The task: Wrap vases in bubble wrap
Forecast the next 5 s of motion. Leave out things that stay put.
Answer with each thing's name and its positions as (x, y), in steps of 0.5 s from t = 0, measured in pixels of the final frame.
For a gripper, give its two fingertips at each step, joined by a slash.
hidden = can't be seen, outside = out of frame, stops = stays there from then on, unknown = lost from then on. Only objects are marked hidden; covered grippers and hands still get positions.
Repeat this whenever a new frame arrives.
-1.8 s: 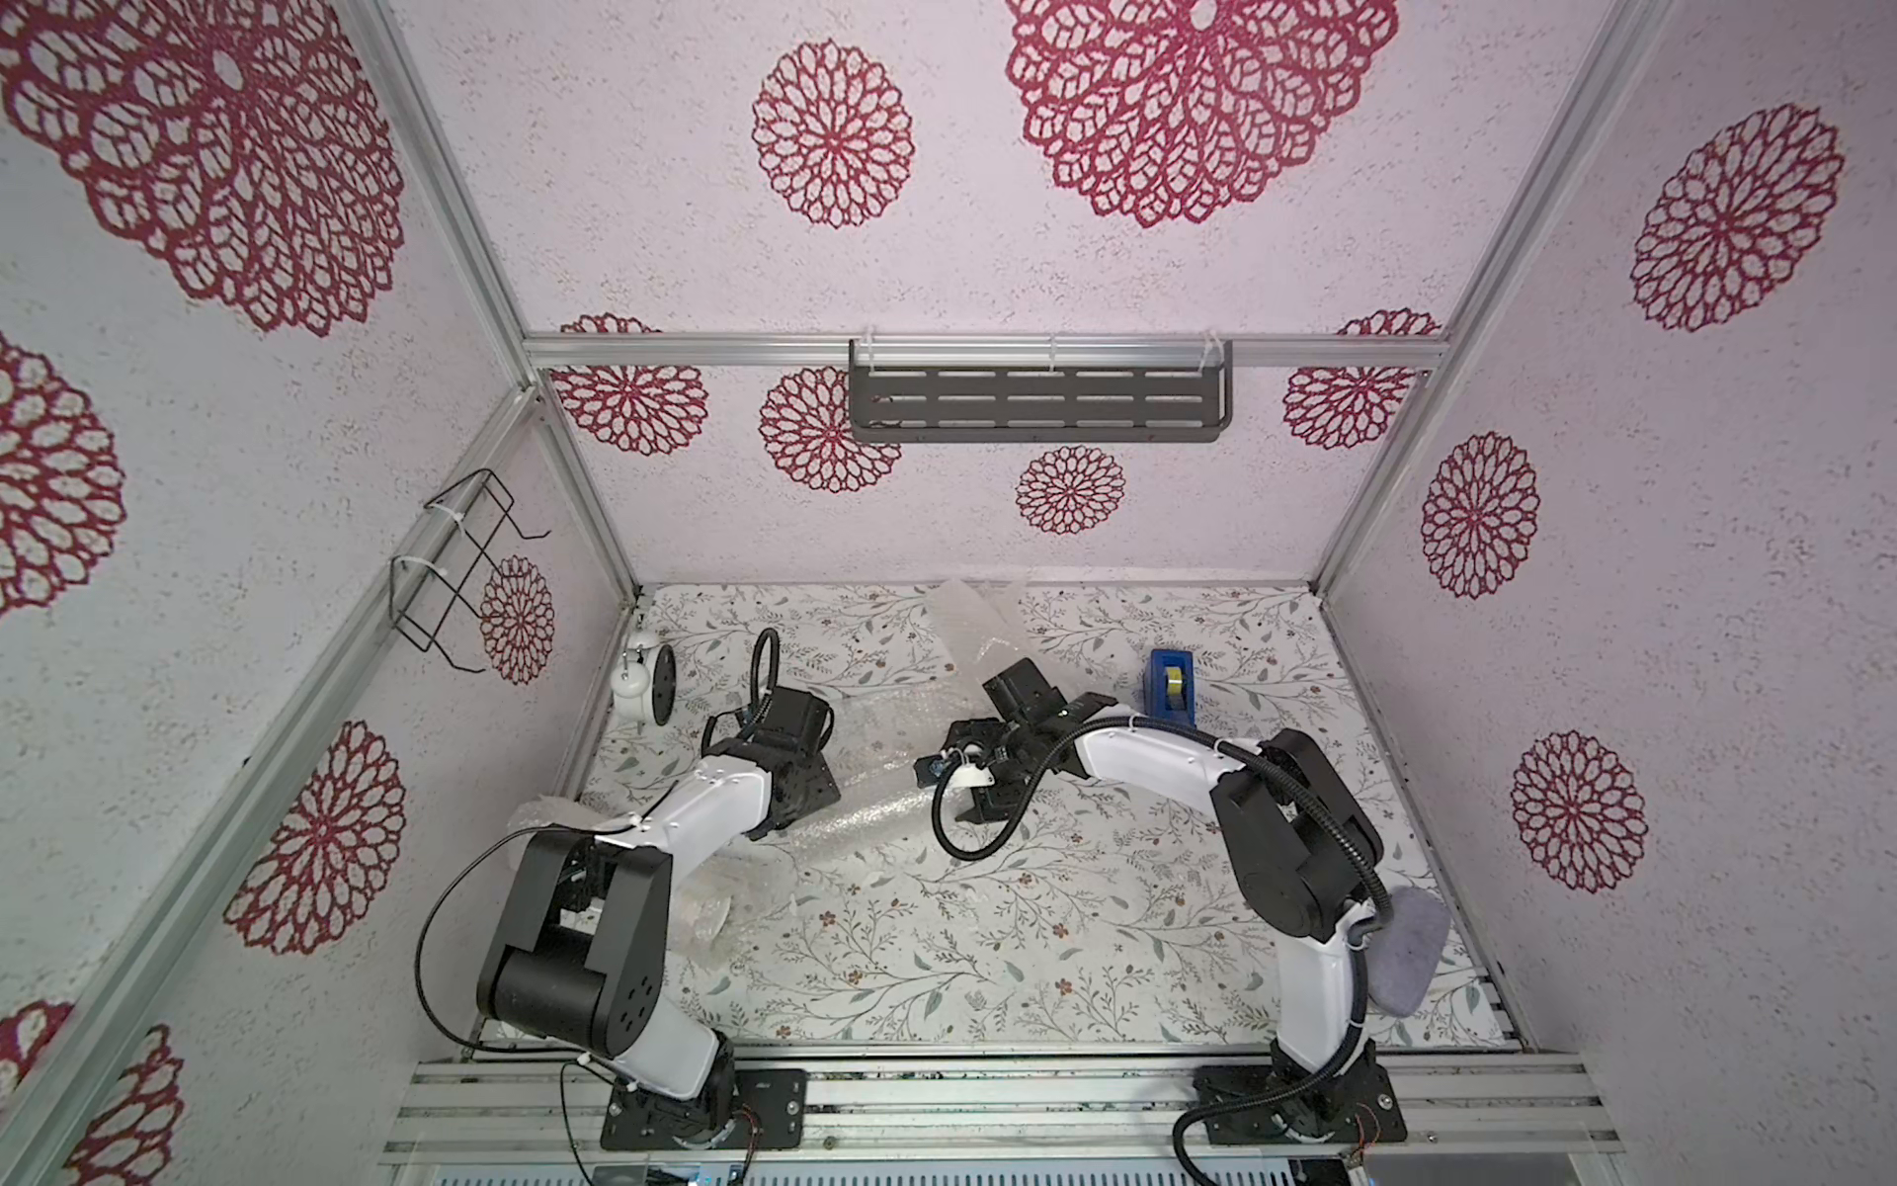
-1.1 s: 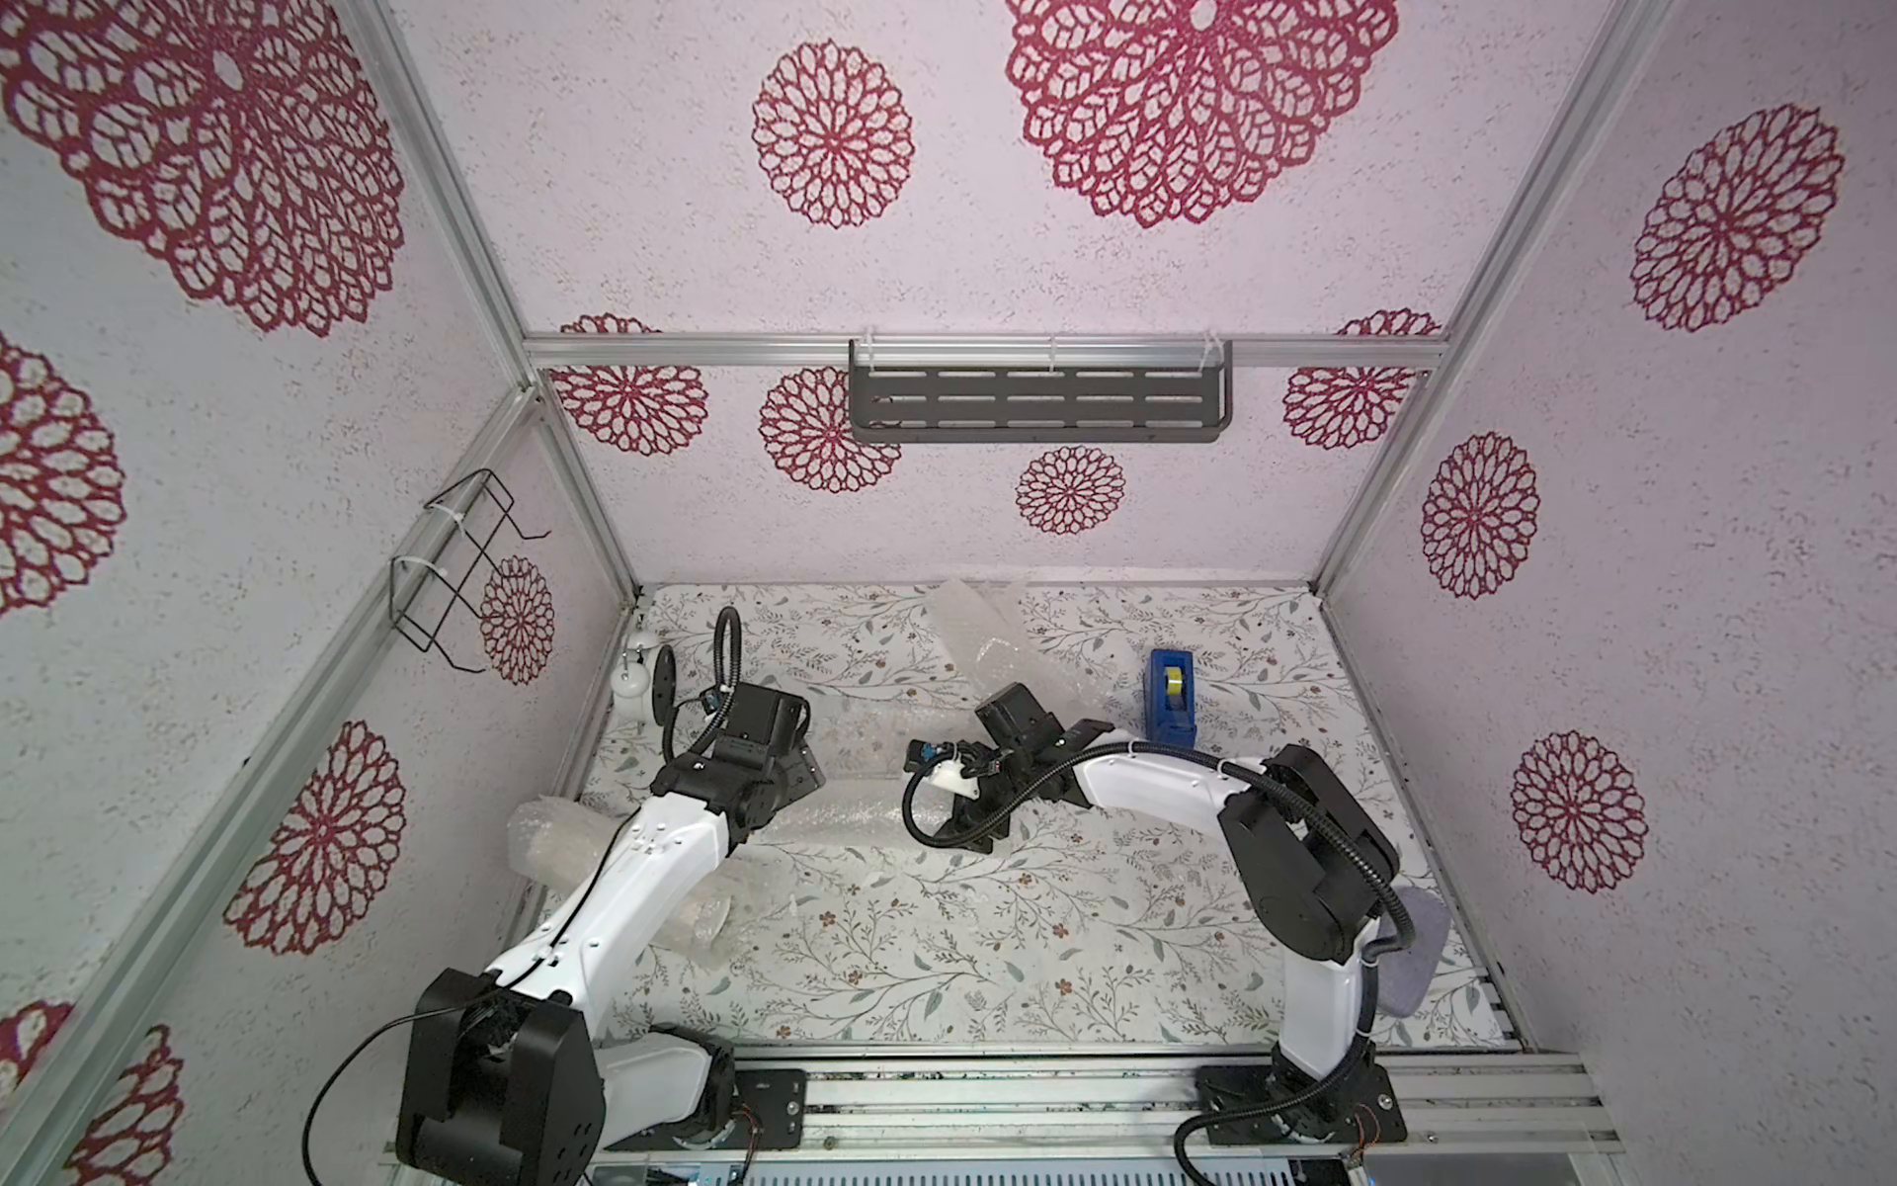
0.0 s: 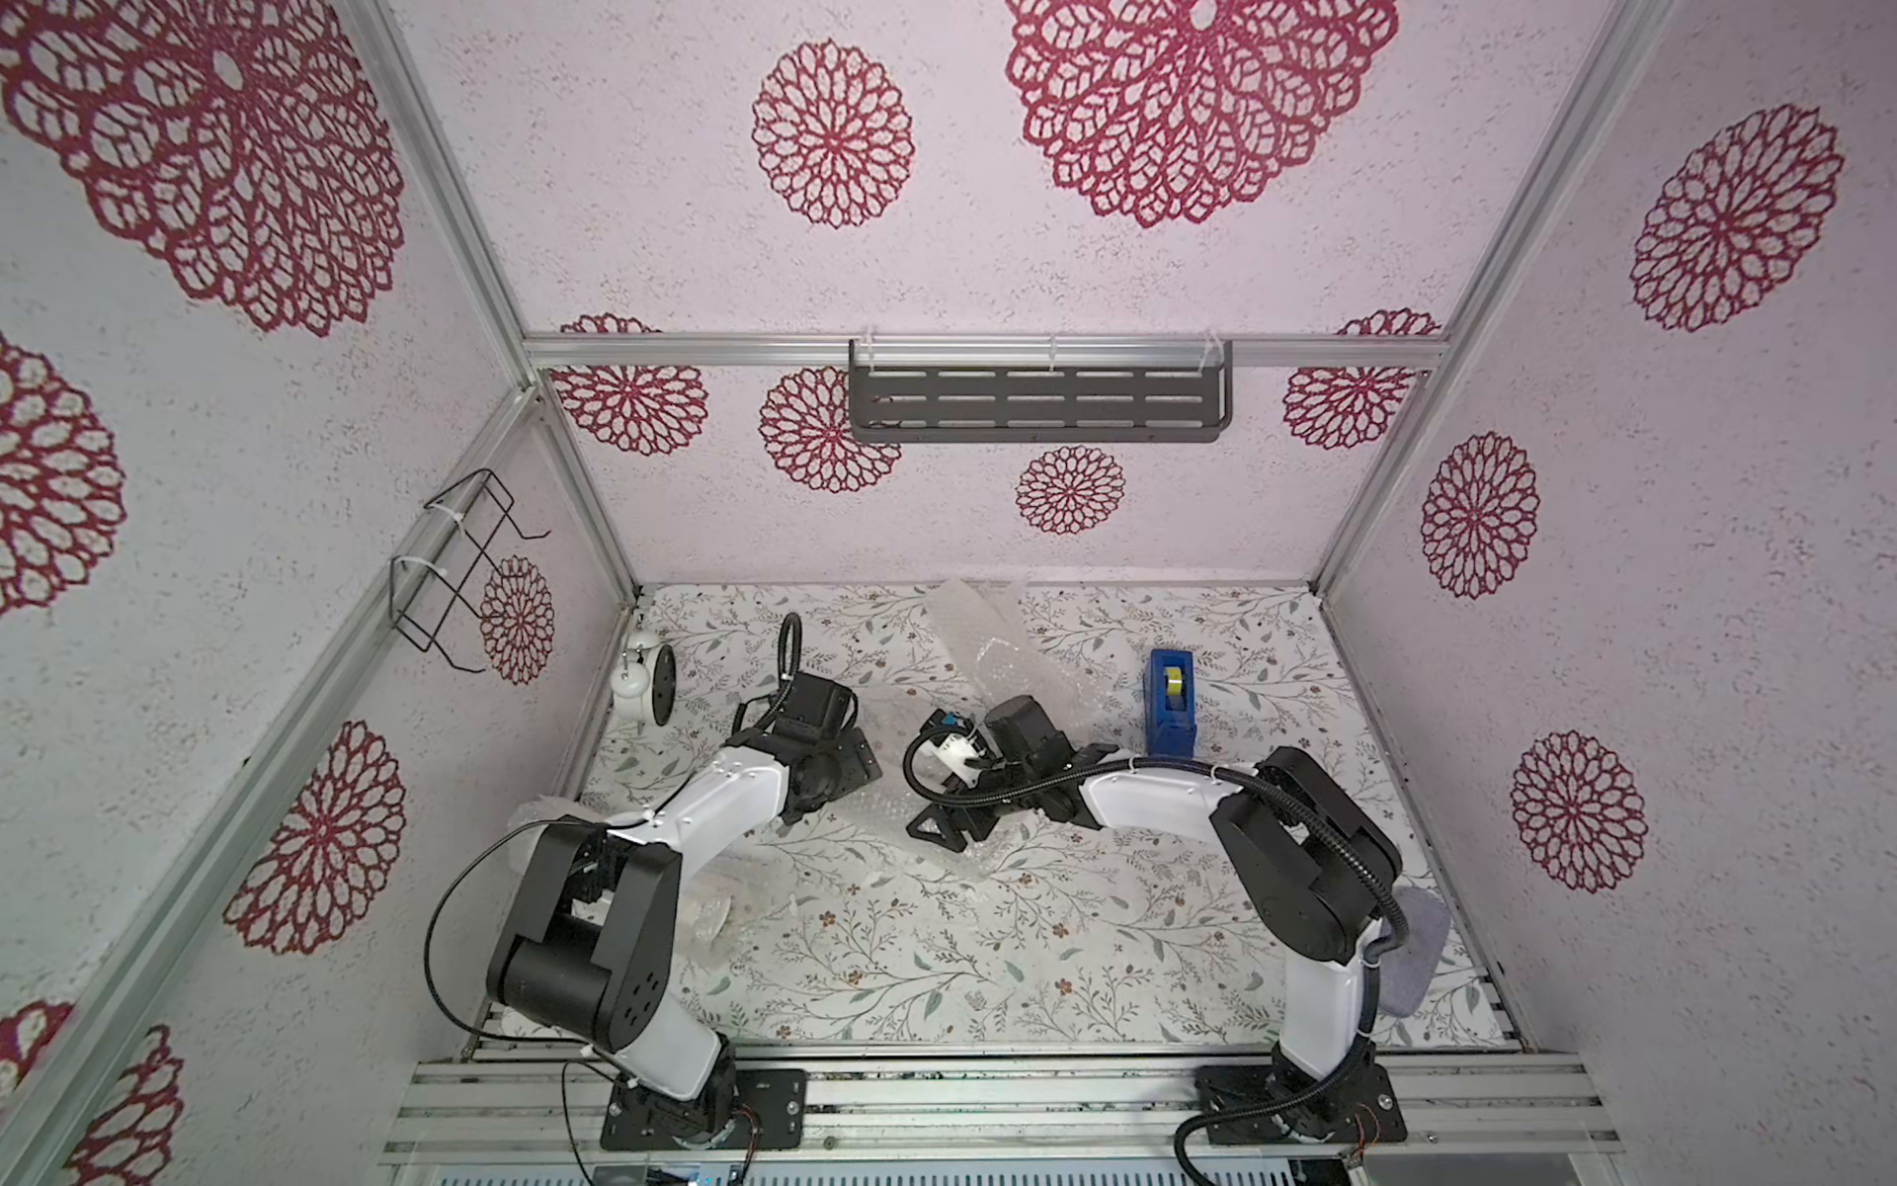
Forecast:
robot's left gripper: (809, 795)/(865, 765) (807, 794)/(863, 764) (808, 788)/(864, 760) (809, 786)/(866, 759) (810, 786)/(866, 759) (811, 783)/(868, 757) (813, 782)/(871, 756) (815, 780)/(872, 754) (803, 756)/(869, 725) (809, 771)/(874, 740) (833, 762)/(892, 734)
robot's right gripper: (912, 837)/(941, 801) (921, 872)/(957, 829) (974, 881)/(1020, 833) (985, 799)/(1042, 755) (933, 839)/(981, 785) (923, 850)/(967, 795) (920, 849)/(966, 796) (920, 841)/(966, 797) (920, 829)/(967, 804) (913, 819)/(960, 818) (914, 818)/(963, 823)

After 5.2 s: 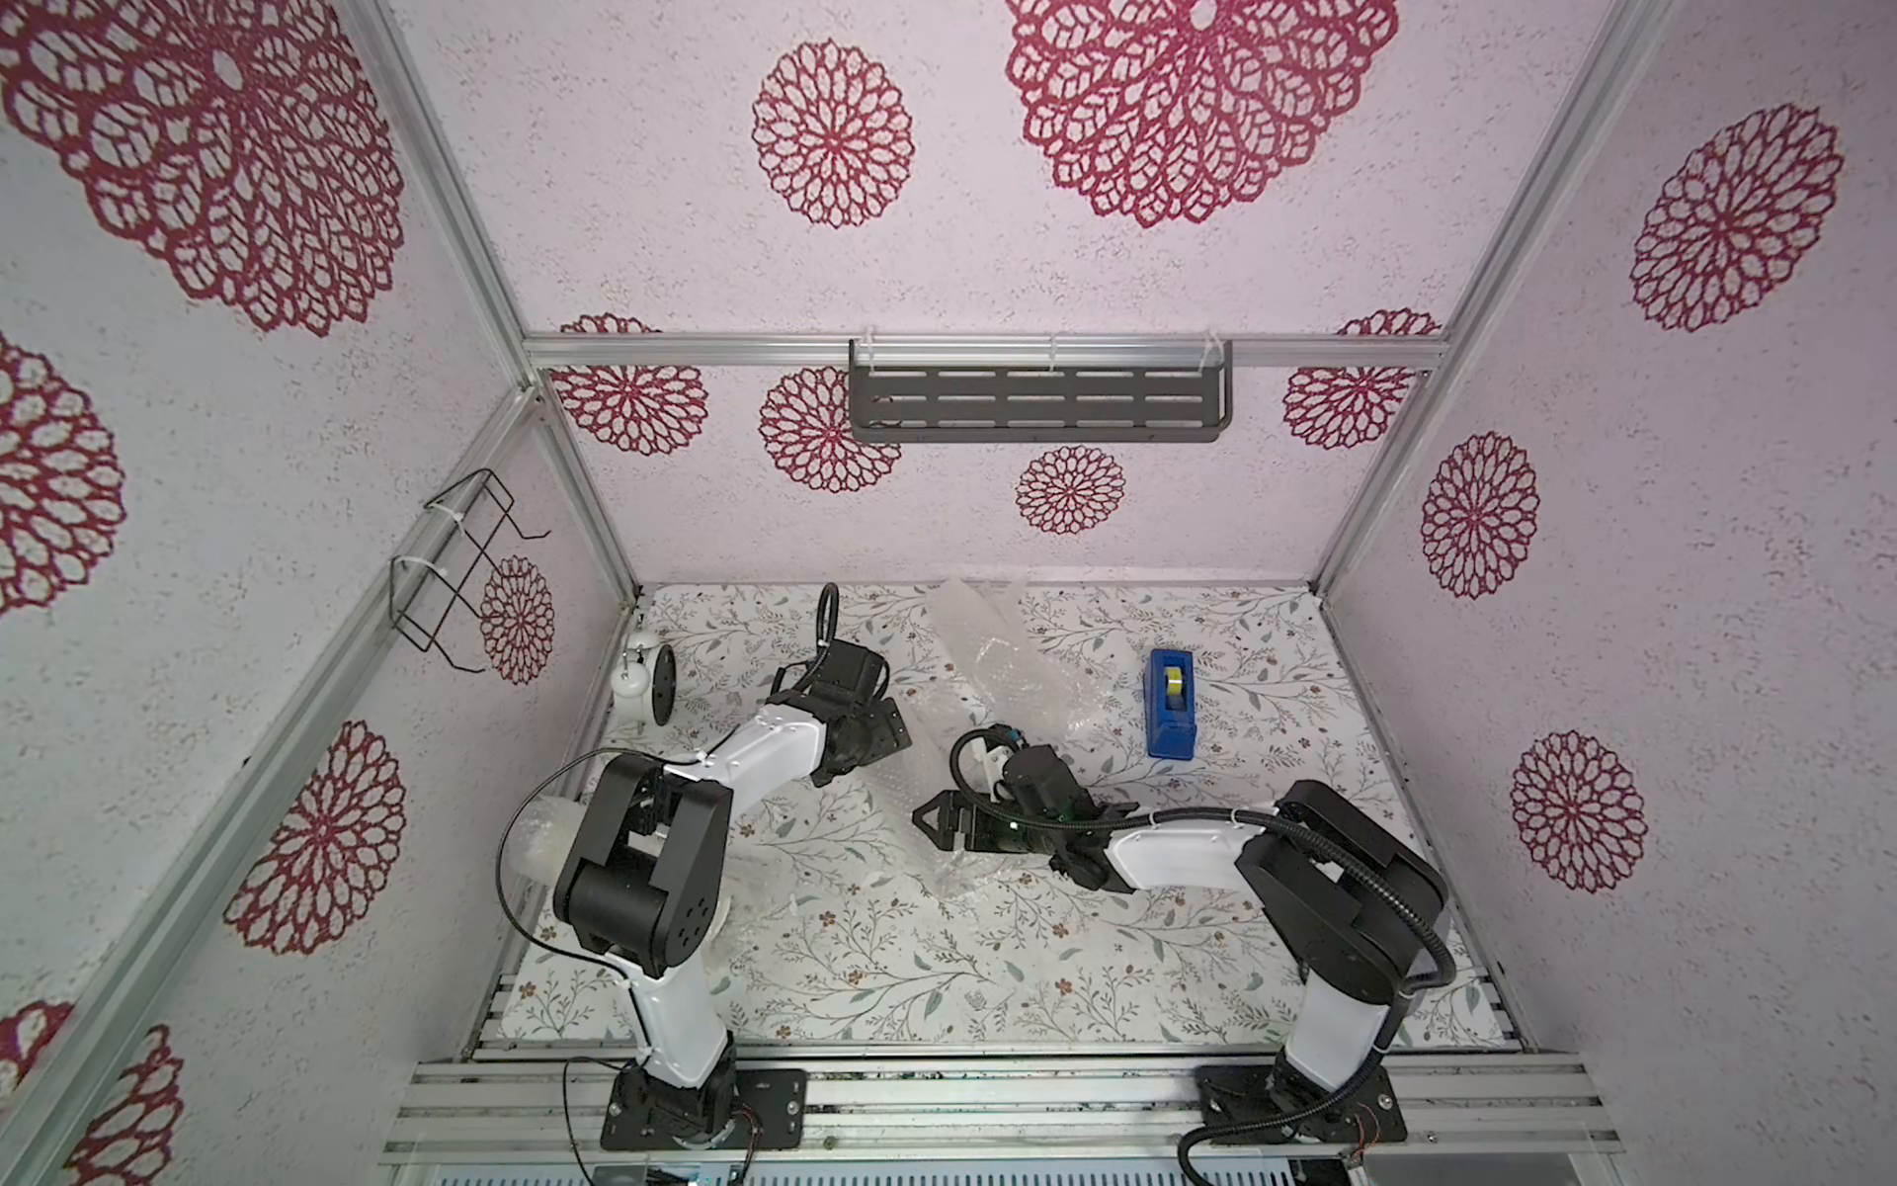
robot's left gripper: (836, 761)/(893, 734) (847, 758)/(903, 733) (846, 758)/(902, 733) (850, 756)/(906, 732) (849, 757)/(911, 730) (827, 738)/(894, 708) (851, 769)/(911, 744) (879, 765)/(927, 748) stops
robot's right gripper: (915, 819)/(968, 822) (942, 827)/(1004, 817) (922, 813)/(981, 778) (920, 834)/(971, 794) (916, 826)/(967, 796) (908, 815)/(956, 812) (912, 814)/(950, 828) (913, 815)/(953, 834) (932, 815)/(987, 823) (1011, 758)/(1050, 772) (978, 753)/(999, 762)

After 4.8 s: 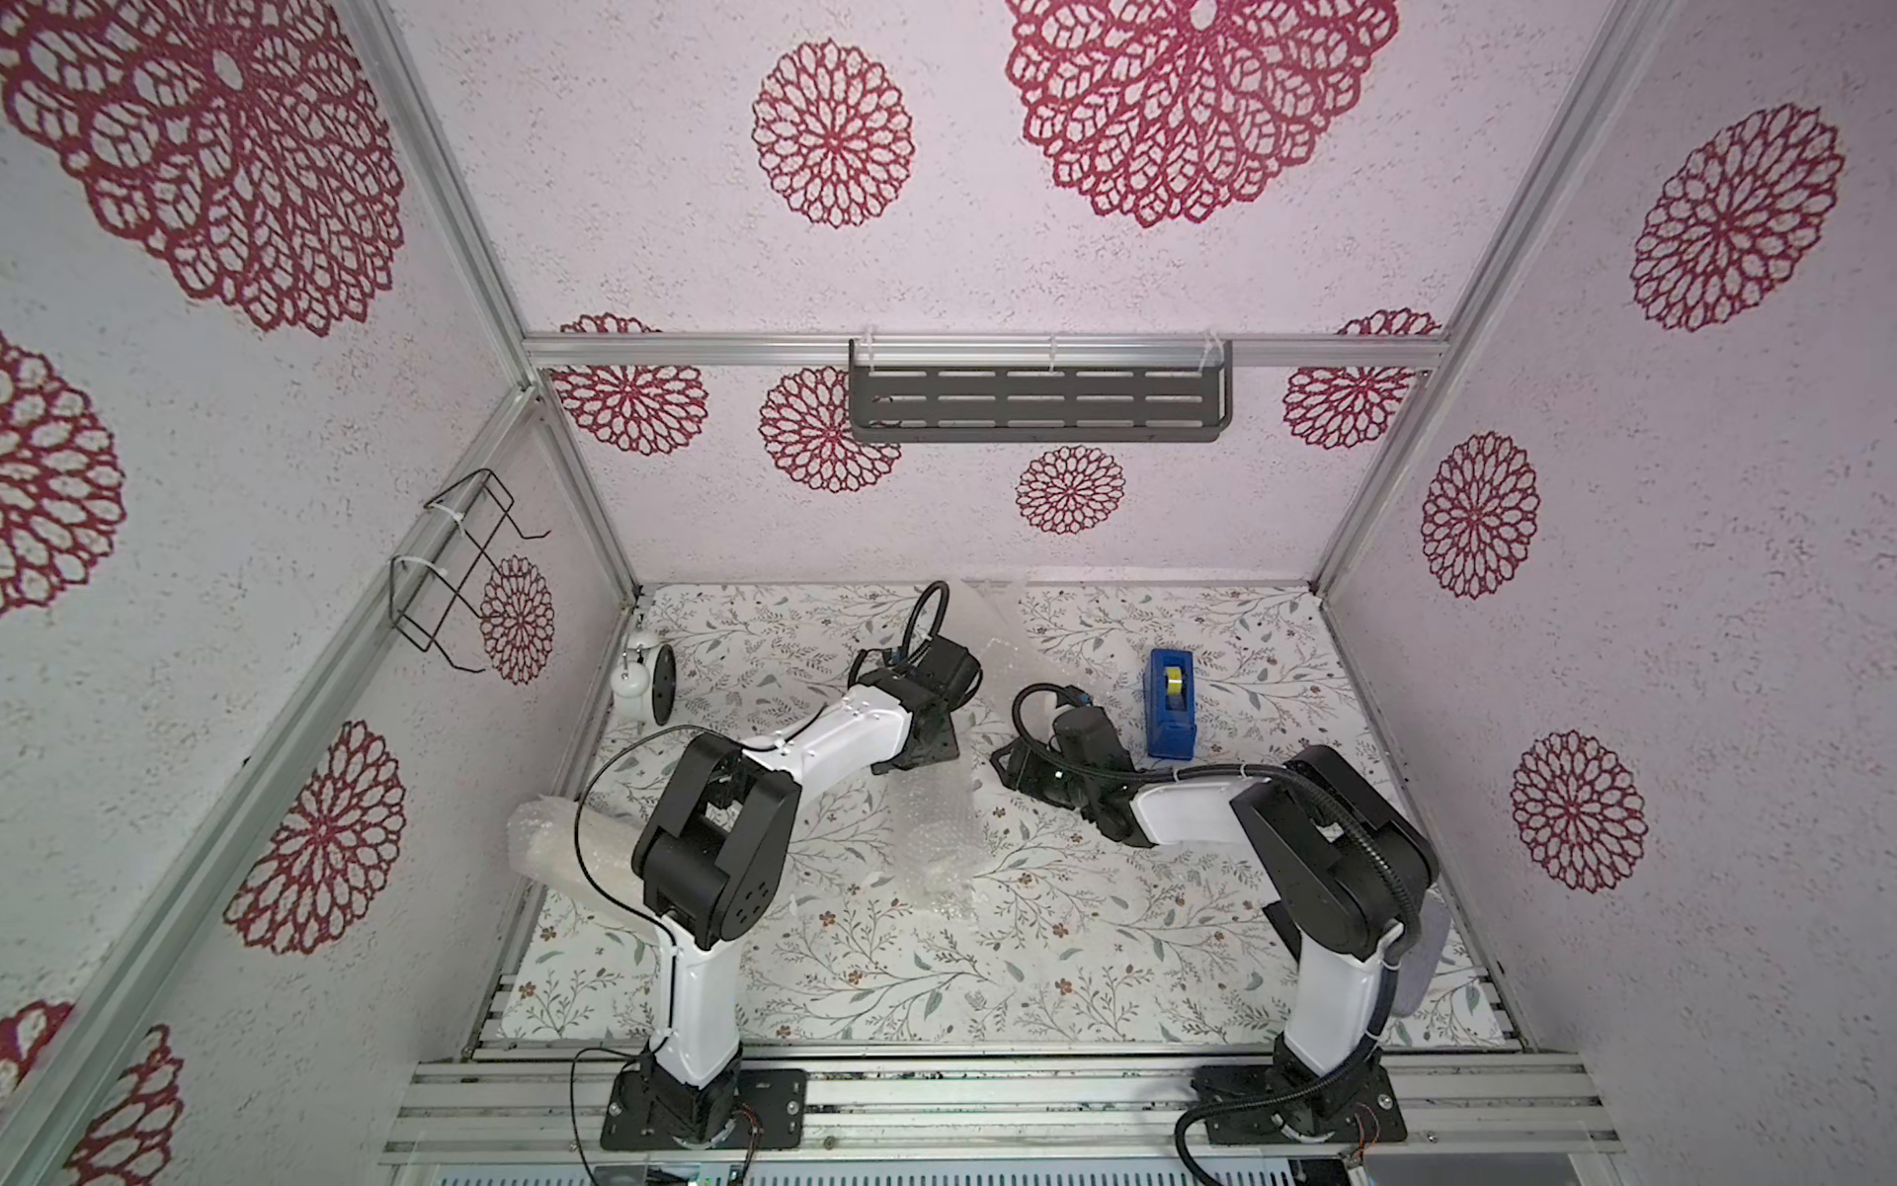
bubble-wrapped vase: (934, 809) (934, 809) (931, 809) (924, 814) (917, 818) (910, 824) (905, 827) (898, 827) stops
robot's left gripper: (885, 753)/(931, 744) (886, 754)/(932, 744) (883, 755)/(929, 744) (884, 756)/(926, 742) (880, 762)/(920, 746) (869, 776)/(910, 758) (860, 780)/(907, 759) (857, 761)/(907, 729) stops
robot's right gripper: (993, 757)/(1019, 767) (966, 743)/(981, 750) (959, 738)/(961, 739) (938, 740)/(940, 741) (927, 745)/(929, 745) (914, 745)/(916, 745) (905, 743)/(906, 743) (894, 748)/(896, 749) stops

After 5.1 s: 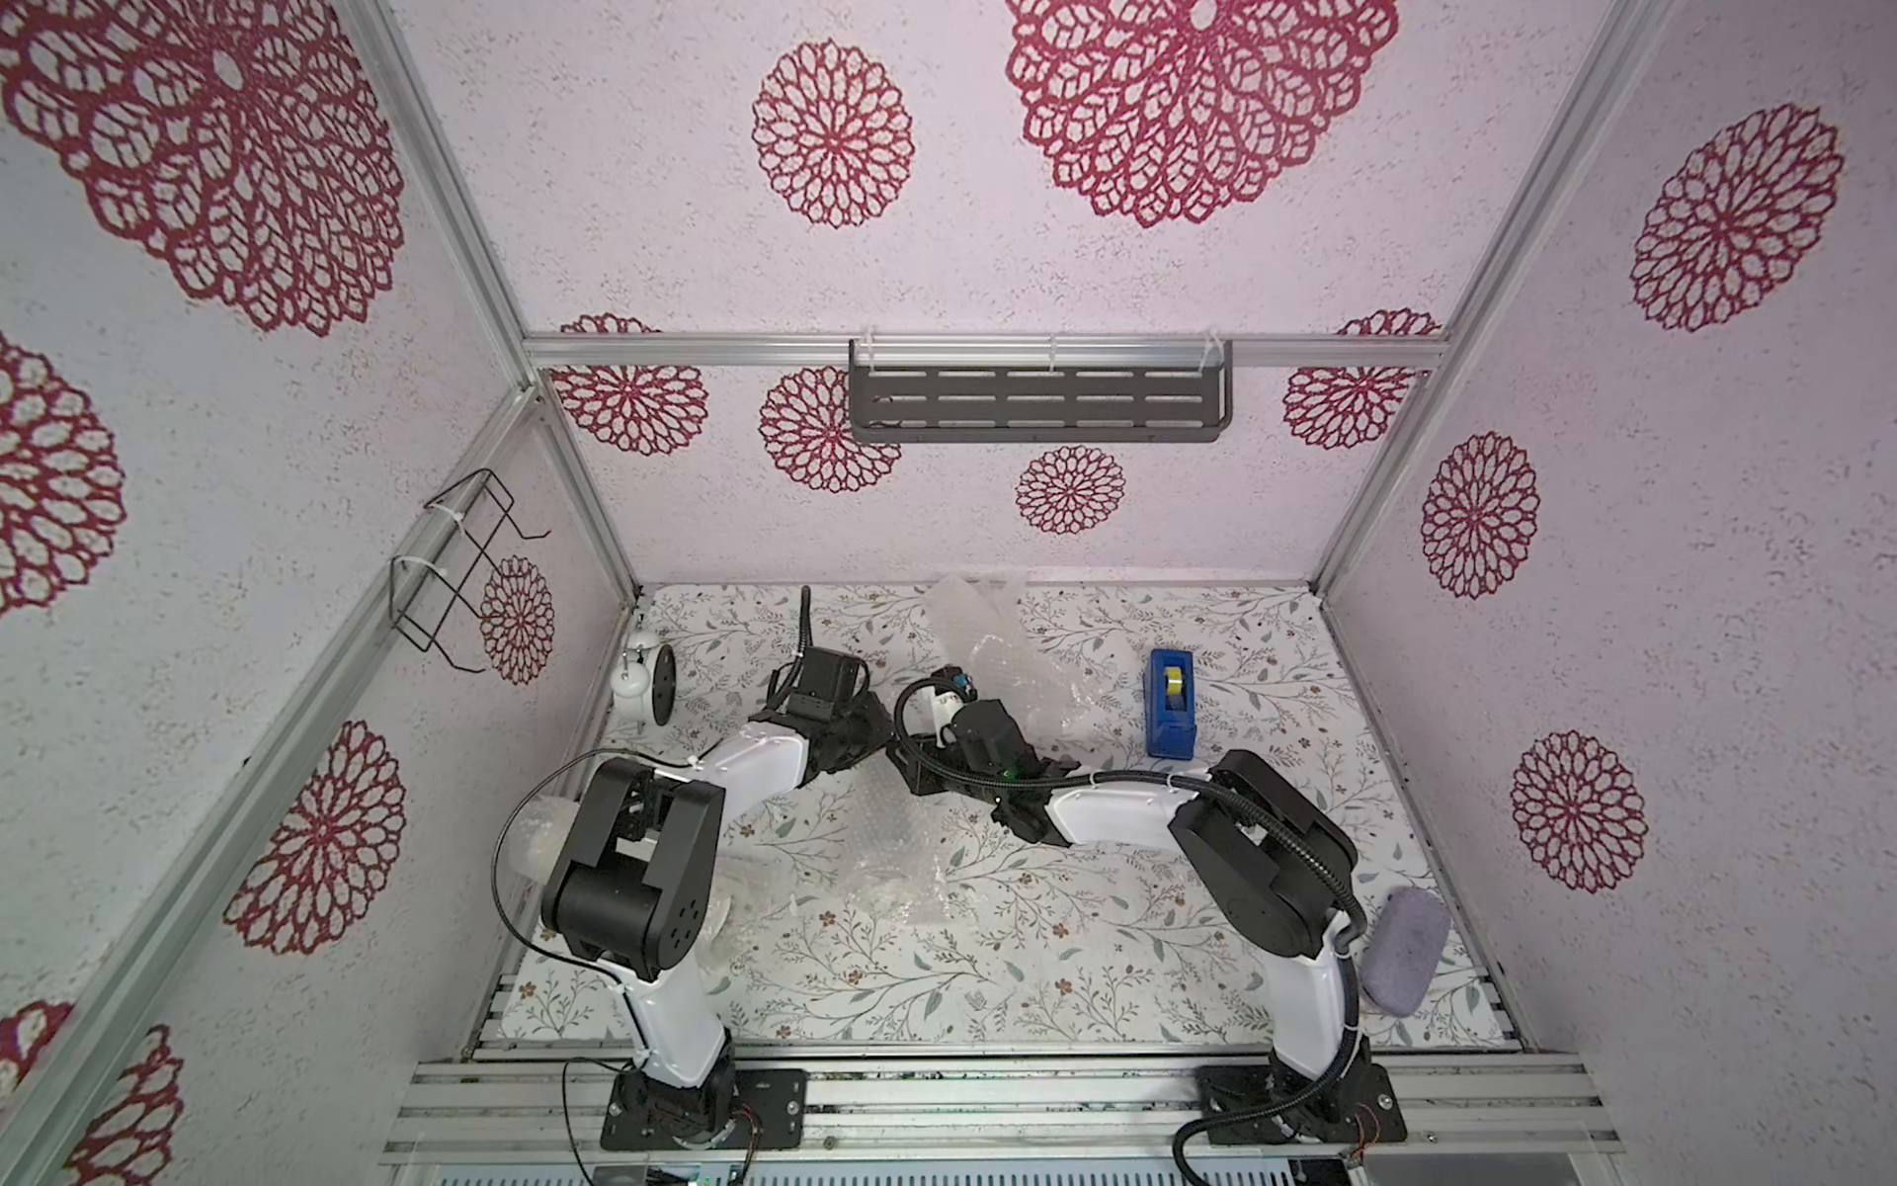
robot's right gripper: (886, 749)/(899, 747) (934, 719)/(953, 717) (1166, 679)/(1185, 686) (1200, 708)/(1212, 717) (1181, 707)/(1190, 715) (1172, 702)/(1178, 708) (1170, 701)/(1173, 704) (1171, 699)/(1172, 700) (1189, 710)/(1190, 712) (1176, 765)/(1177, 766) (1151, 779)/(1151, 781)

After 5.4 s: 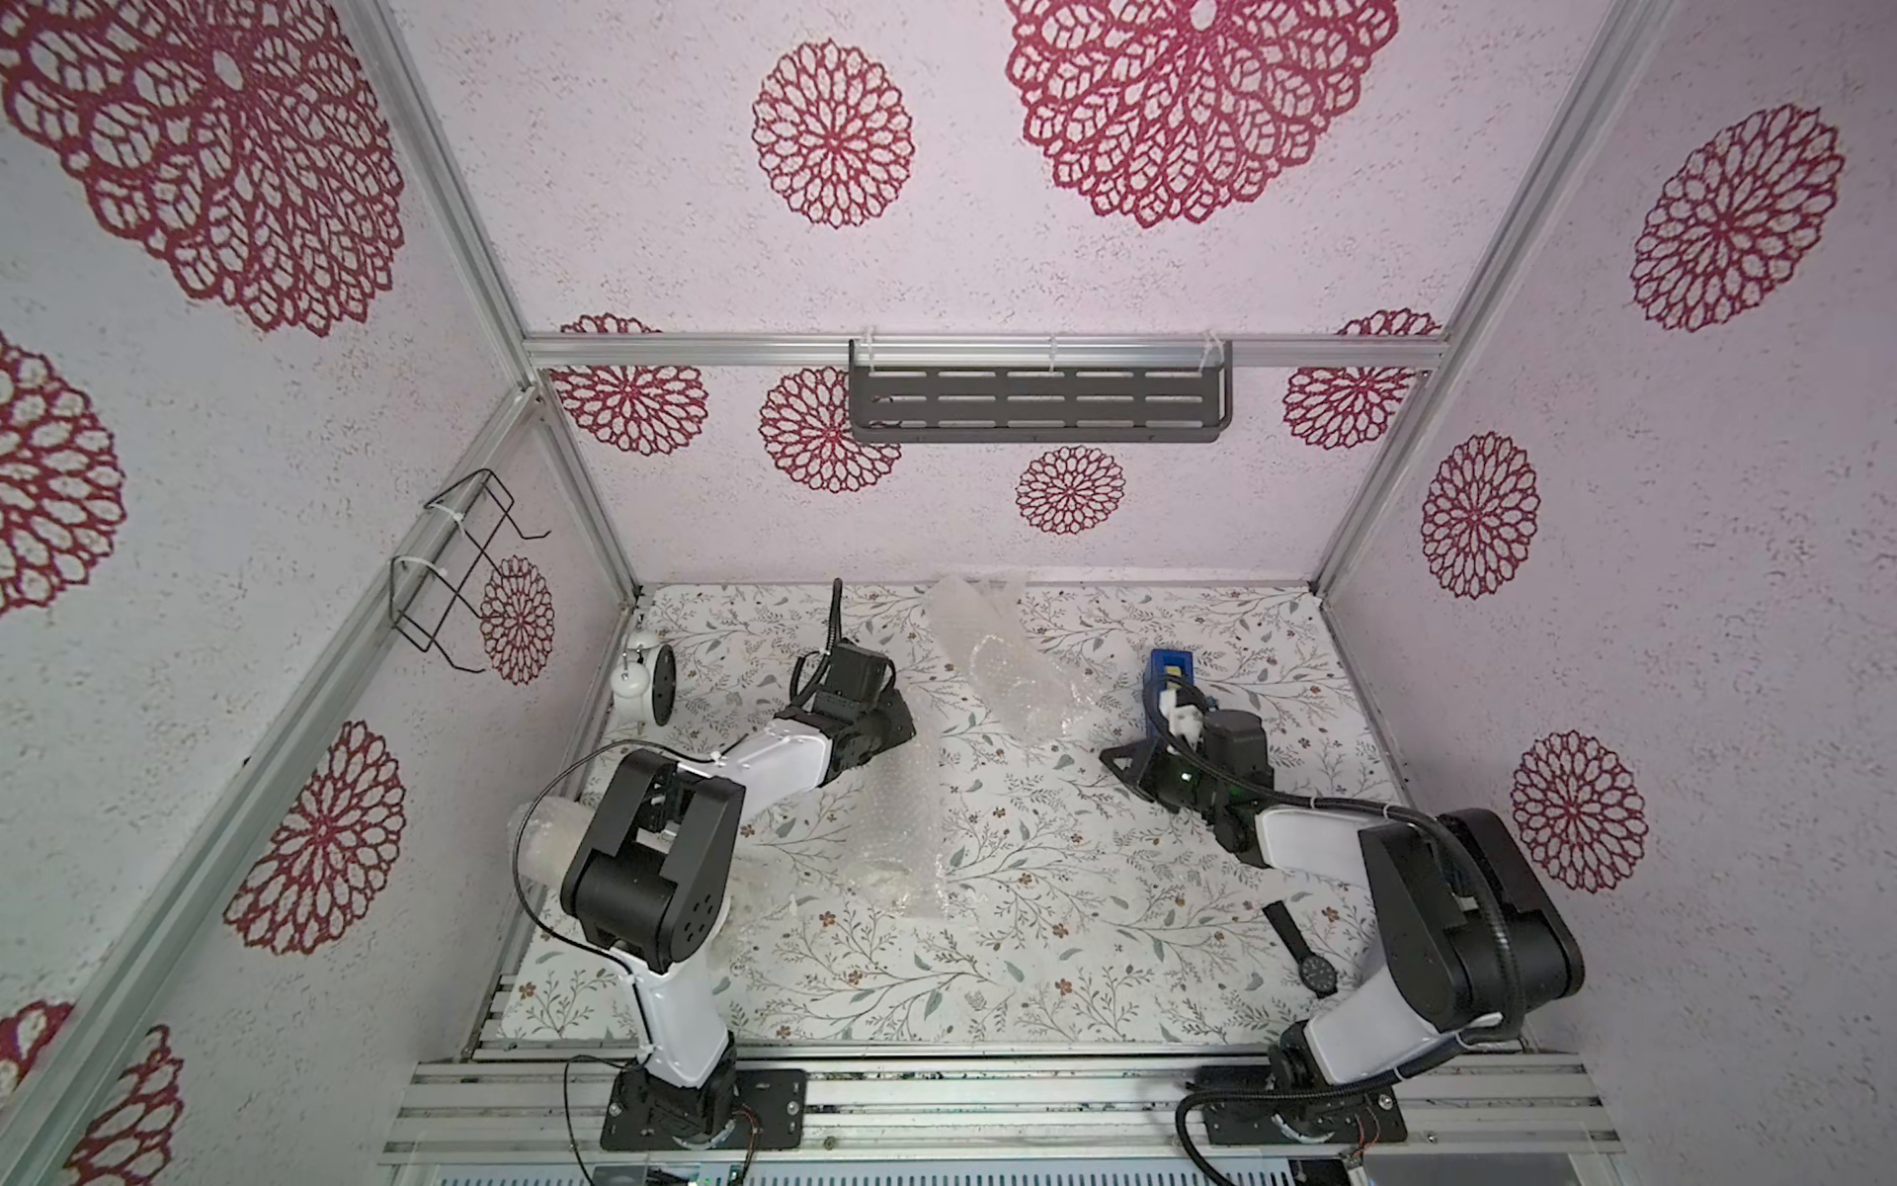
robot's left gripper: (889, 730)/(907, 723) (929, 733)/(948, 729) (956, 743)/(975, 741) stops
robot's right gripper: (1101, 756)/(1102, 757) (1002, 803)/(1004, 802) (975, 824)/(976, 823) (965, 817)/(966, 816) (959, 804)/(961, 803) (952, 801)/(961, 796) (942, 800)/(961, 792) (941, 797)/(966, 789) (939, 796)/(963, 788) (949, 786)/(979, 777) (947, 794)/(984, 784)

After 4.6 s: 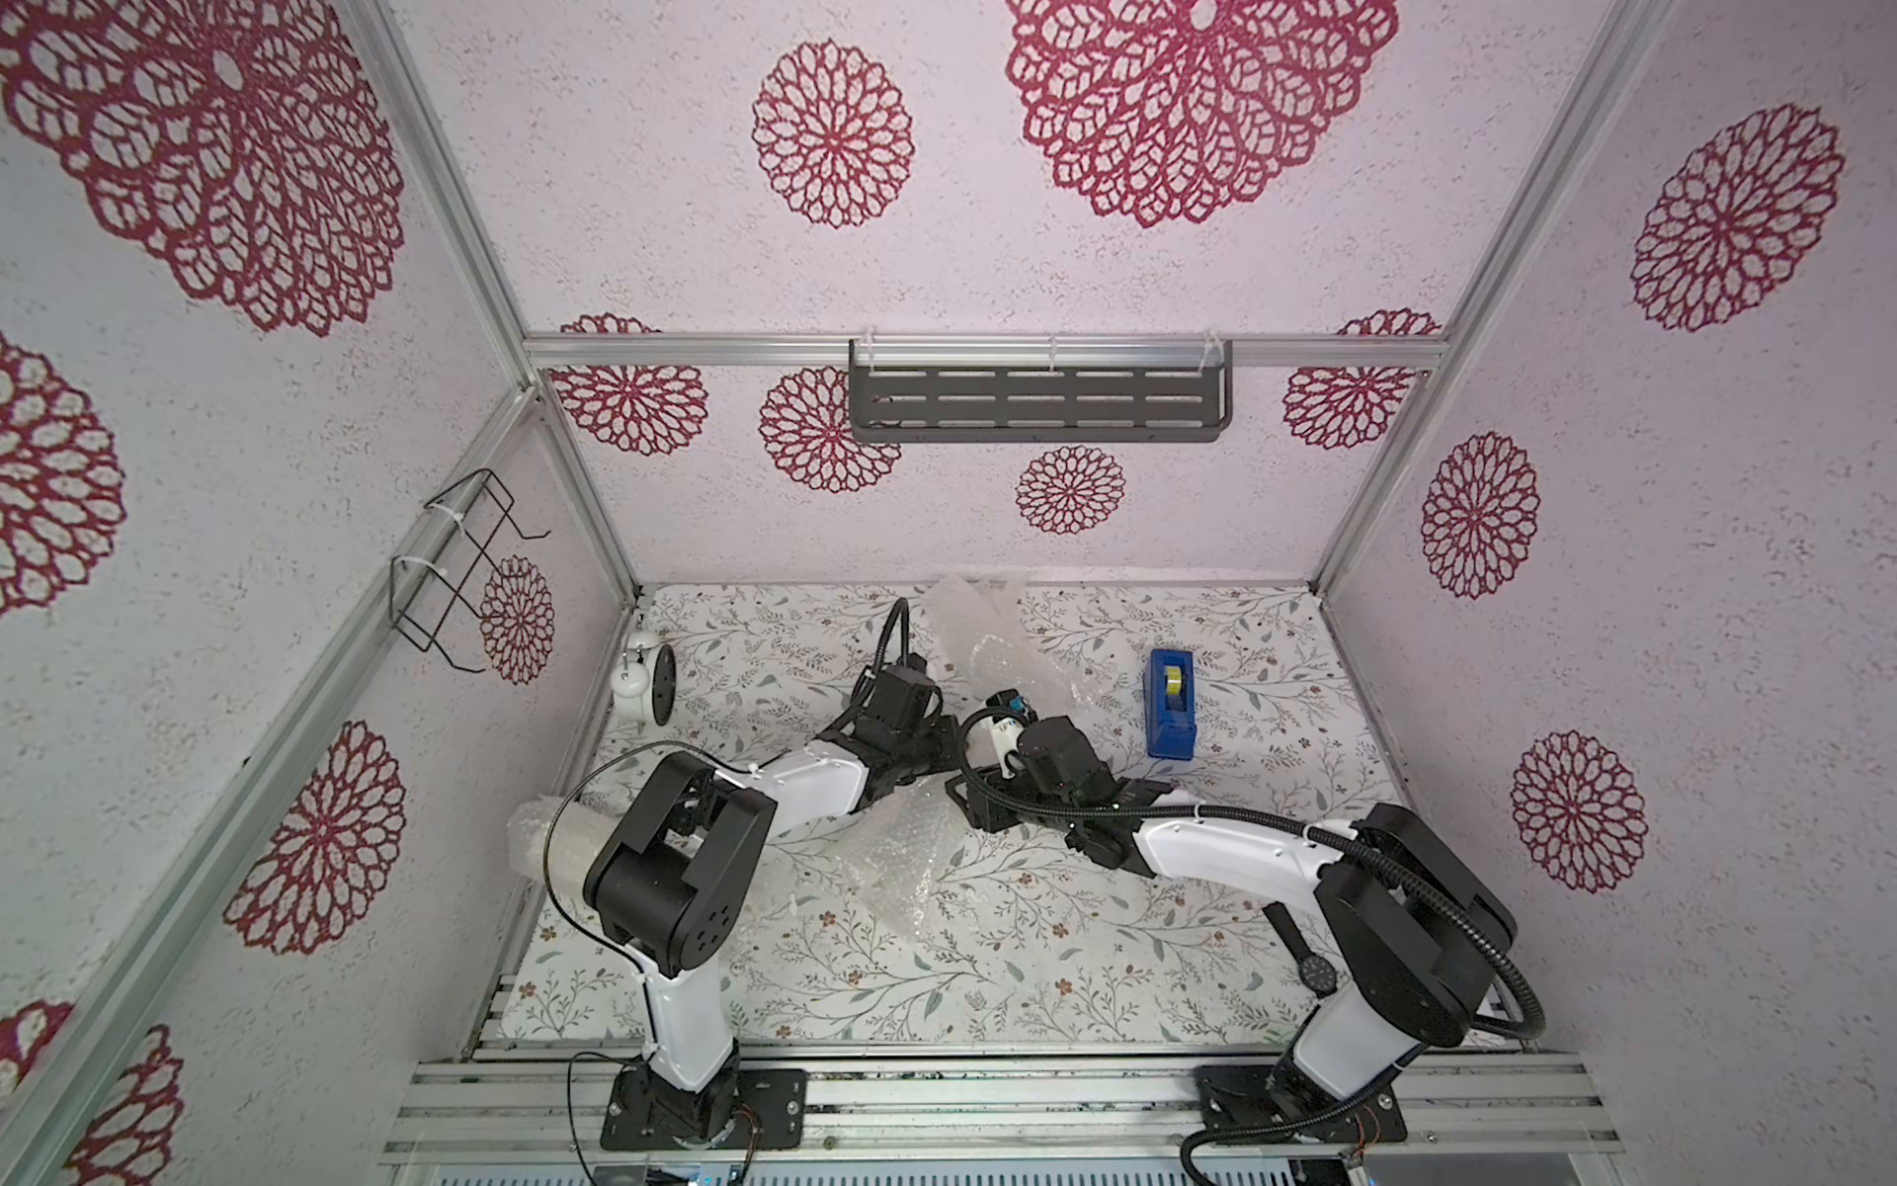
robot's left gripper: (954, 748)/(969, 745) (954, 749)/(969, 746) (954, 749)/(969, 747) (954, 750)/(969, 747) (954, 750)/(968, 748) (954, 751)/(968, 748) (954, 751)/(968, 748) (949, 749)/(964, 746) (949, 749)/(963, 746) (947, 752)/(963, 749) (888, 764)/(958, 759)
robot's right gripper: (948, 786)/(980, 777) (942, 792)/(981, 782) (930, 791)/(973, 780) (938, 793)/(981, 780) (942, 809)/(970, 806) (934, 812)/(968, 811) (934, 800)/(969, 803) (934, 788)/(961, 791) (924, 786)/(967, 786) (932, 791)/(976, 788) (1038, 779)/(1086, 775)

